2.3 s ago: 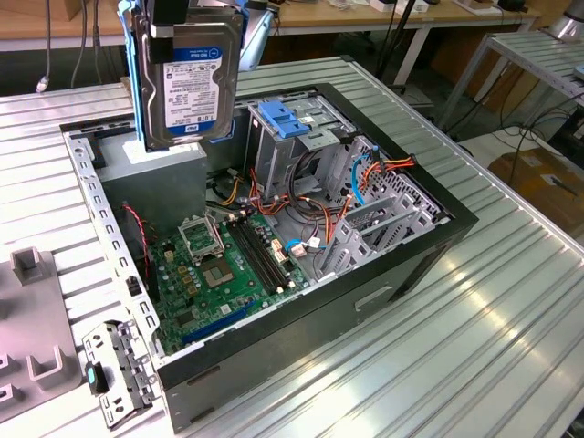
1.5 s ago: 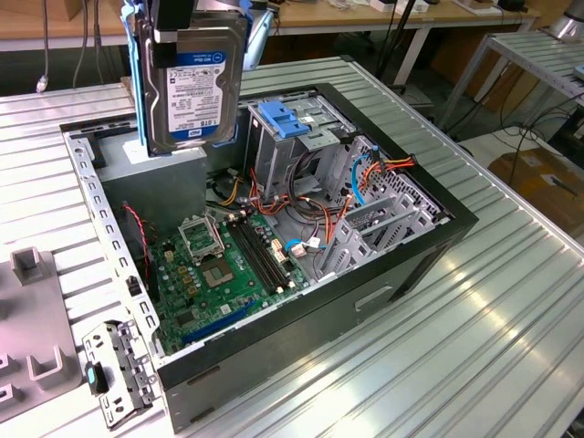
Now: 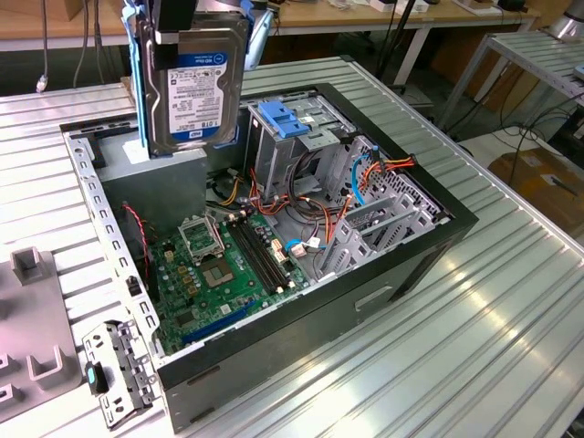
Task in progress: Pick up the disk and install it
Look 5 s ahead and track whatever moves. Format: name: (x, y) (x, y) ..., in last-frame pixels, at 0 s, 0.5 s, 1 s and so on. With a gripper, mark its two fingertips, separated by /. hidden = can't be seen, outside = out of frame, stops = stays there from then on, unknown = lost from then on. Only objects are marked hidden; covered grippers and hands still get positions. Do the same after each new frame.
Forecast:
hard disk in blue caddy: (192, 83) (194, 86) (197, 89) (205, 90) (213, 91) (221, 92) (229, 97) (254, 106) (254, 106) (255, 108) (259, 112)
gripper: (159, 56)/(169, 70) (161, 58)/(171, 73) (164, 62)/(174, 77) (175, 61)/(185, 76) (190, 60)/(201, 74) (194, 62)/(205, 77) (199, 69)/(211, 85) (225, 78)/(238, 93) stops

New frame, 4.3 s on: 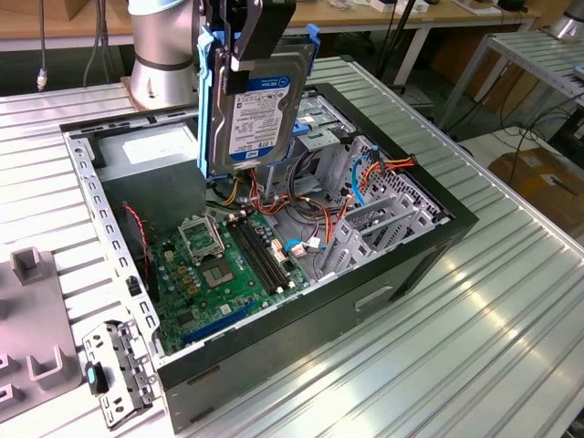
hard disk in blue caddy: (254, 106) (258, 110) (261, 114) (271, 118) (290, 122) (310, 126) (329, 129) (346, 133) (356, 138) (366, 142) (376, 147)
gripper: (226, 78)/(238, 93) (226, 78)/(238, 93) (230, 83)/(243, 99) (242, 96)/(255, 113) (261, 113)/(276, 131) (286, 111)/(302, 129) (312, 107)/(328, 124) (327, 104)/(343, 121) (339, 107)/(355, 124) (352, 116)/(369, 133) (367, 120)/(384, 137)

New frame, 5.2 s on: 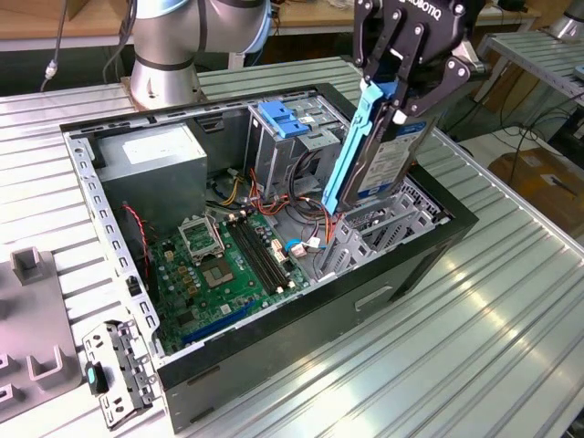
hard disk in blue caddy: (380, 147) (387, 148) (393, 150) (396, 152) (396, 156) (396, 160) (395, 164) (395, 167) (394, 170) (393, 172) (392, 174)
gripper: (371, 120)/(388, 136) (380, 120)/(397, 136) (384, 122)/(401, 137) (389, 126)/(406, 142) (392, 132)/(409, 147) (390, 135)/(407, 150) (388, 139)/(405, 153) (387, 141)/(403, 156) (387, 142)/(403, 157) (387, 144)/(403, 159) (385, 147)/(401, 162)

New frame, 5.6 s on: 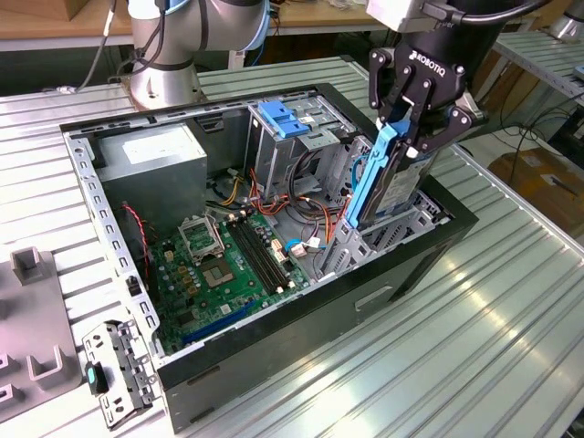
hard disk in blue caddy: (391, 177) (389, 182) (387, 186) (383, 192) (380, 198) (378, 202) (376, 206) (372, 216) (367, 229) (364, 237) (364, 237)
gripper: (383, 151)/(399, 165) (381, 155)/(396, 170) (378, 160)/(394, 175) (375, 167)/(390, 182) (372, 174)/(386, 188) (369, 180)/(383, 194) (368, 182)/(382, 196) (368, 182)/(382, 196) (366, 179)/(384, 198) (365, 181)/(384, 201) (369, 195)/(372, 198)

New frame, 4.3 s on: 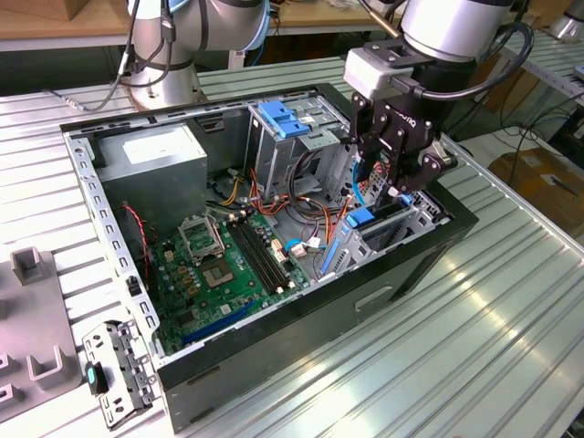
gripper: (364, 179)/(385, 200) (367, 189)/(377, 199) (369, 199)/(369, 200) (368, 201)/(369, 201) (368, 202)/(368, 202) (368, 202)/(368, 202) (368, 202)/(368, 202) (369, 202)/(369, 202) (371, 198)/(371, 198) (381, 193)/(381, 193) (388, 189)/(388, 189)

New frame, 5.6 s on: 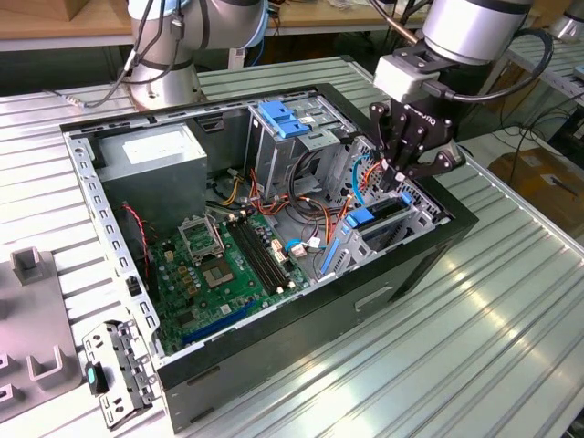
gripper: (390, 185)/(391, 185) (395, 182)/(396, 183) (402, 179)/(402, 180) (404, 177)/(404, 177) (410, 172)/(410, 172) (413, 170)/(414, 170) (414, 168)/(415, 169) (416, 165)/(416, 165) (410, 158)/(419, 163) stops

